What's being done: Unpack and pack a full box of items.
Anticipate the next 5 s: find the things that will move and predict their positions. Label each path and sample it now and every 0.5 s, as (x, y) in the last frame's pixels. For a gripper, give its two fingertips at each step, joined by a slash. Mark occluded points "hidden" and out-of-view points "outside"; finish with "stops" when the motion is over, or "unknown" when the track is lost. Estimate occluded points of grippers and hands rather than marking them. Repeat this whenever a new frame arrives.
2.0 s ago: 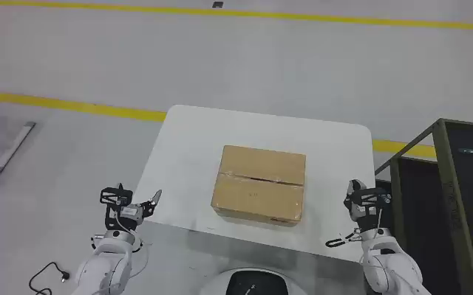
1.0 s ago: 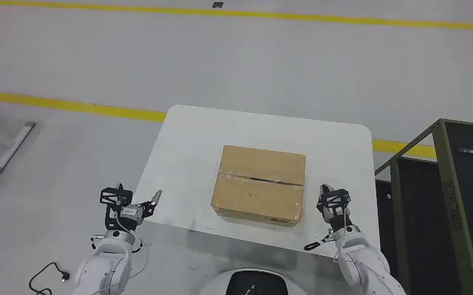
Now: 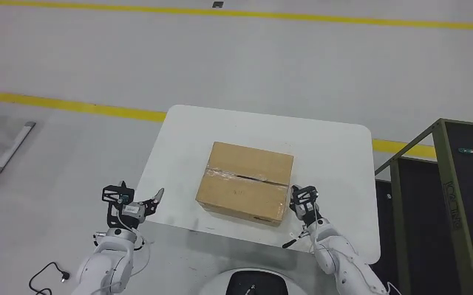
robot's left gripper: (121, 183)/(166, 191) (157, 171)/(199, 190) (189, 171)/(228, 199) (200, 174)/(238, 203) (240, 167)/(269, 201) (240, 167)/(268, 201) (251, 163)/(276, 198) (247, 159)/(268, 192) (246, 156)/(265, 189) (248, 161)/(262, 185) (251, 166)/(260, 181)
robot's right gripper: (290, 187)/(291, 187) (319, 189)/(320, 189) (333, 190)/(333, 190) (330, 191)/(330, 191) (336, 192)/(337, 192) (334, 191)/(335, 191) (331, 189)/(331, 189) (335, 191)/(336, 191) (338, 192)/(338, 192) stops

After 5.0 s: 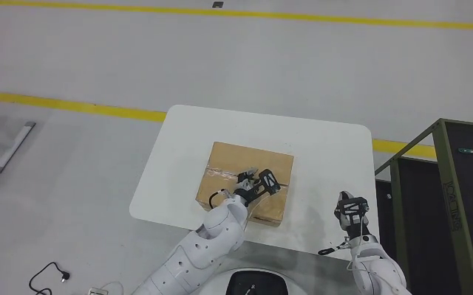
brown cardboard box: (245, 184) (245, 184) (247, 183) (256, 182) (264, 181) stops
clear packing tape strip: (247, 177) (247, 177) (248, 176) (252, 174) (247, 169) (229, 163) (217, 161) (206, 159) (198, 158) (193, 157) (192, 157)
robot's left gripper: (251, 166)/(260, 181) (249, 169)/(259, 183) (254, 174)/(254, 175) (254, 164)/(254, 164) (235, 150)/(236, 150) (214, 141)/(215, 142) (192, 138)/(193, 138) (179, 144)/(179, 144) (167, 148)/(180, 152) (134, 151)/(175, 159) (128, 154)/(170, 156)
robot's right gripper: (339, 192)/(340, 192) (339, 192)/(339, 192) (339, 192)/(339, 192) (334, 188)/(335, 188) (328, 185)/(328, 185) (325, 186)/(326, 186) (327, 189)/(327, 188) stops

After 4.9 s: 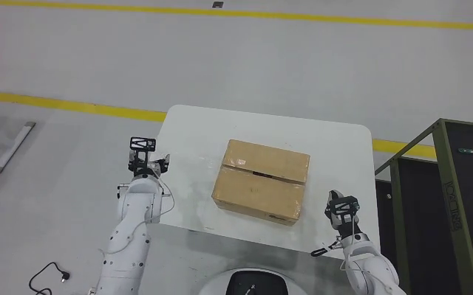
robot's left gripper: (129, 153)/(172, 156) (115, 154)/(159, 154) (151, 149)/(193, 157) (194, 155)/(229, 180) (201, 155)/(234, 183) (203, 160)/(236, 181) stops
robot's right gripper: (329, 191)/(329, 191) (328, 191)/(329, 191) (329, 188)/(330, 188) (307, 206)/(337, 189) (309, 201)/(345, 186) (295, 189)/(310, 180) (288, 197)/(317, 180) (287, 198)/(310, 184) (284, 195)/(305, 182) (280, 198)/(297, 185) (283, 193)/(290, 186)

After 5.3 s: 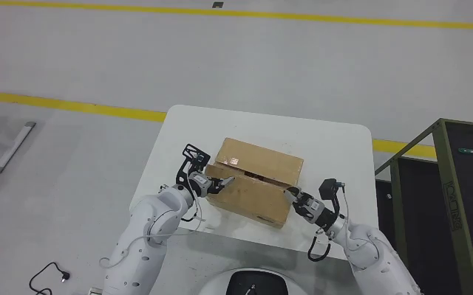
brown cardboard box: (255, 182) (256, 182) (256, 182) (257, 182) (256, 183) (255, 183) (255, 183) (255, 183) (255, 186) (254, 192) (254, 193)
robot's left gripper: (201, 159)/(235, 180) (199, 155)/(234, 175) (193, 147)/(230, 164) (211, 158)/(221, 163) (219, 170)/(220, 170) (221, 176)/(222, 176) (226, 188)/(226, 188) (228, 201)/(228, 202) (219, 184)/(235, 204) (210, 171)/(240, 203) (210, 170)/(241, 199)
robot's right gripper: (283, 192)/(283, 191) (285, 189)/(286, 189) (291, 194)/(291, 194) (289, 199)/(291, 196) (285, 205)/(293, 192) (301, 210)/(319, 177) (315, 182)/(329, 171) (303, 182)/(304, 182) (283, 202)/(283, 202) (276, 214)/(276, 214) (272, 214)/(272, 214)

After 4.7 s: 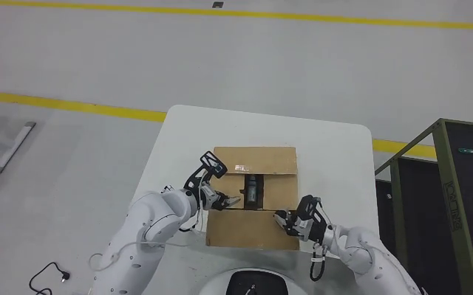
brown cardboard box: (254, 194) (253, 192) (253, 192) (248, 193) (245, 194) (243, 194) (244, 193) (245, 191) (245, 192) (242, 194) (242, 196)
white bottle with teal label: (252, 190) (251, 190) (251, 190) (249, 191) (246, 193) (243, 193) (244, 191) (245, 189) (247, 189) (242, 193) (242, 194)
robot's left gripper: (210, 171)/(241, 202) (210, 169)/(242, 198) (212, 166)/(245, 195) (213, 164)/(246, 190) (209, 164)/(243, 190) (204, 160)/(240, 183) (200, 160)/(236, 181) stops
robot's right gripper: (273, 216)/(273, 216) (272, 210)/(272, 210) (314, 180)/(314, 180) (292, 192)/(293, 192) (291, 192)/(292, 192) (275, 198)/(298, 176) (268, 189)/(289, 163) (272, 168)/(279, 160) (276, 160)/(277, 159) (284, 159)/(285, 158) (274, 176)/(282, 166)

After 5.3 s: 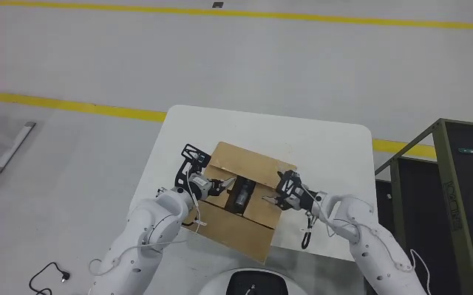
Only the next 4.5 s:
brown cardboard box: (242, 197) (242, 197) (244, 195) (247, 191) (249, 190) (251, 190) (248, 189) (244, 190) stops
white bottle with teal label: (242, 195) (242, 195) (244, 192) (248, 188) (251, 190) (251, 192) (249, 194) (246, 197) stops
robot's right gripper: (262, 202)/(280, 172) (259, 194)/(272, 171) (258, 182)/(268, 165) (269, 164)/(269, 163) (279, 154)/(280, 153) (289, 148)/(290, 148) (294, 147)/(297, 146) (293, 156)/(301, 154) (292, 165)/(300, 163) (294, 165)/(295, 165)

